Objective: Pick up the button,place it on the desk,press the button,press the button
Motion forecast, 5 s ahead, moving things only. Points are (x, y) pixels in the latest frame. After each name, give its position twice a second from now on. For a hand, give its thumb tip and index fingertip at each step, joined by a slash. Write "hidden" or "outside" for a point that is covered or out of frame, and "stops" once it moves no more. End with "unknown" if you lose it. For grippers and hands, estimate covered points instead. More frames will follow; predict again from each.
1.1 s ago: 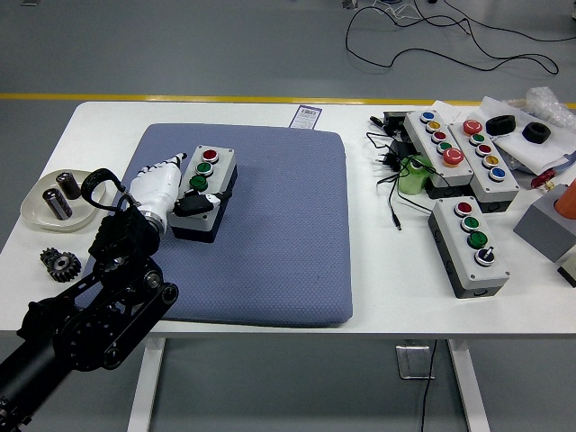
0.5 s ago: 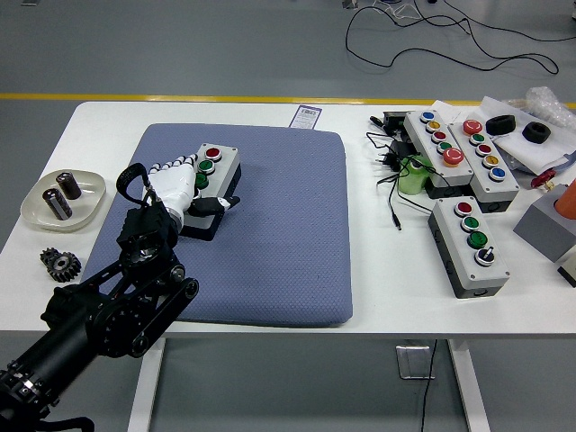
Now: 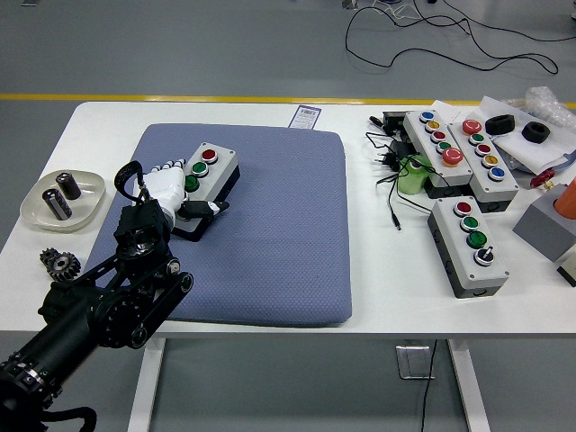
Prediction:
grey push-button control box: (201, 192) (183, 185) (191, 192) (208, 192) (219, 199) (223, 218) (210, 224) (200, 222) stops
white and black robot hand: (227, 205)/(184, 162) (200, 193)/(159, 161) (206, 202)/(171, 167) (221, 208)/(199, 163) (222, 219)/(215, 167) (217, 242)/(229, 183) (207, 248)/(220, 192) (197, 246)/(211, 191) (192, 247)/(211, 182) (210, 176)/(194, 104) (212, 181)/(204, 180)

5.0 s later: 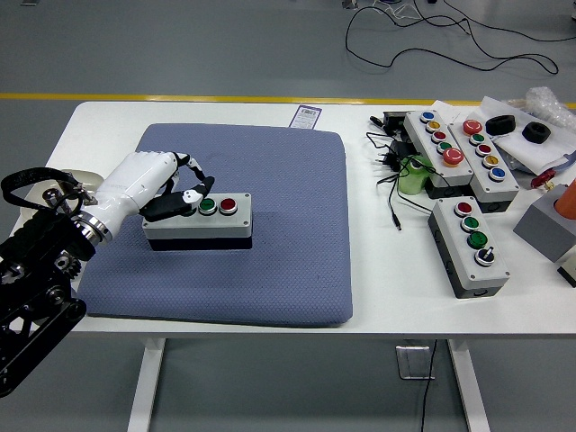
white and black robot hand: (212, 181)/(204, 180) (215, 201)/(210, 197) (213, 214)/(208, 204) (224, 200)/(220, 192) (235, 209)/(229, 203) (230, 215)/(224, 207) (215, 155)/(212, 151) (120, 95)/(127, 94) (74, 107)/(93, 106) (69, 107)/(92, 106) (71, 101)/(95, 100)

